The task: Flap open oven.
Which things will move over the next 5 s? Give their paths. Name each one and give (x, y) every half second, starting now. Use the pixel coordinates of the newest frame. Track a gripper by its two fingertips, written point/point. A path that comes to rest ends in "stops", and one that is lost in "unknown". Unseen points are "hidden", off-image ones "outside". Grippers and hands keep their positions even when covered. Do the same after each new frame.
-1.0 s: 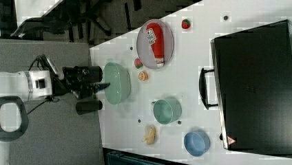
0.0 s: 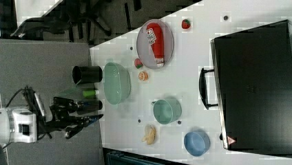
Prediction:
oven door with black handle: (216, 91) (216, 91) (216, 91) (216, 91) (216, 91) (216, 91) (215, 91) (211, 89) (205, 87) stops
black robot gripper: (103, 115)/(101, 117) (132, 113)/(130, 112) (161, 111)/(159, 108) (184, 103)/(181, 101) (200, 98)/(197, 97) (215, 93)/(213, 92) (212, 91)/(210, 91) (205, 91)/(202, 90) (196, 90)/(194, 89) (186, 86)/(184, 86) (176, 82)/(174, 82)

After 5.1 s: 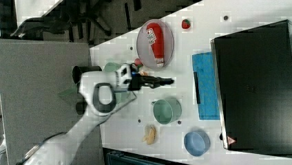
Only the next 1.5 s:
black robot gripper: (174, 81)/(172, 81) (136, 74)/(134, 72) (125, 93)/(122, 89) (118, 104)/(115, 99)

